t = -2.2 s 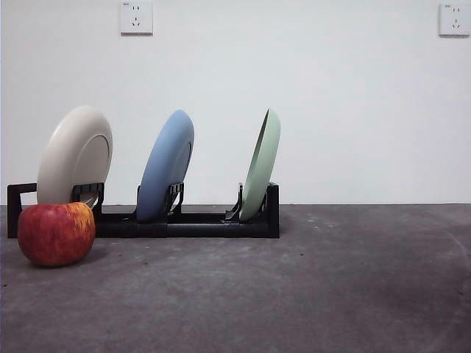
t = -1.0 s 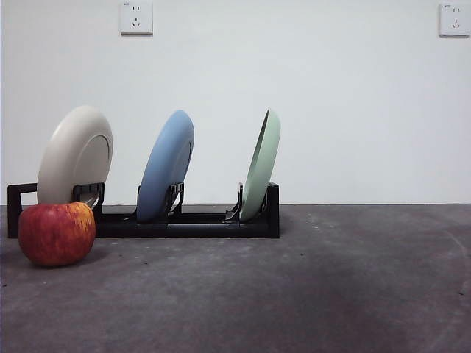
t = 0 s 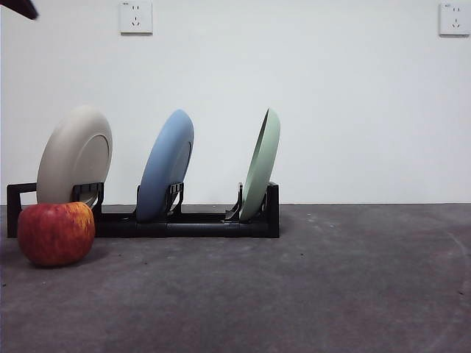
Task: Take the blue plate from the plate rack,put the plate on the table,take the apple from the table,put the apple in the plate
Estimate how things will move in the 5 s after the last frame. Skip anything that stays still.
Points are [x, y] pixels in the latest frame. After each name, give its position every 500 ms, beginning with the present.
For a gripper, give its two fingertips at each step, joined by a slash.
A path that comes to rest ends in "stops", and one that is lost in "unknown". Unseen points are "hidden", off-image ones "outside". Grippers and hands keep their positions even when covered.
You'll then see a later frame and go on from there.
blue plate: [166, 166] [166, 166] [166, 166] [166, 166] [166, 166] [165, 157] [165, 110] [168, 43] [179, 19] [203, 57] [191, 166]
left gripper: [35, 19]/[38, 16] [126, 50]/[129, 47] [157, 101]/[177, 87] [167, 124]/[192, 114] [179, 124]/[192, 119] [184, 112]/[188, 111] [180, 99]/[185, 98] outside outside outside [235, 144]/[240, 150]

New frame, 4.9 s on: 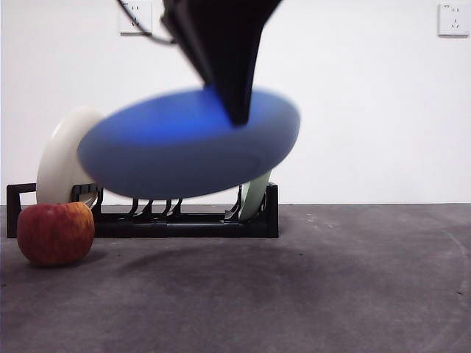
blue plate: [189, 144] [194, 218] [196, 253] [194, 275] stops
red apple: [57, 235] [57, 235] [57, 235] [57, 235] [57, 235] [57, 235] [57, 235] [58, 234] [79, 203] [123, 149] [167, 161]
left gripper: [235, 118]/[240, 124] [236, 209]/[241, 214] [231, 254]/[244, 268] [218, 254]/[265, 296] outside outside outside outside outside outside outside
right gripper: outside outside outside outside [294, 0]/[334, 41] [148, 34]/[219, 89] [23, 151]/[111, 173] [18, 244]/[98, 242] [46, 222]/[113, 217] [94, 169]/[158, 163] [137, 181]/[203, 173]

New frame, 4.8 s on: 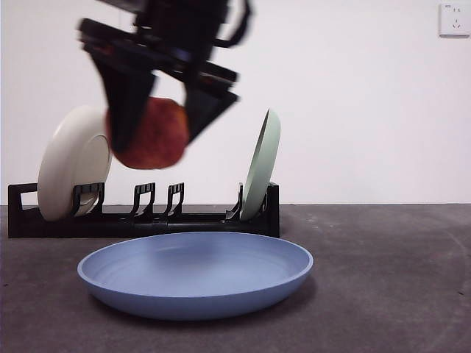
red apple: [147, 133] [192, 195] [218, 232] [214, 240] stops
right gripper: [119, 152]/[183, 146] [159, 216]/[228, 207] [186, 253]/[252, 241] [175, 242]/[254, 233] [294, 65]/[335, 76] outside outside outside outside outside outside

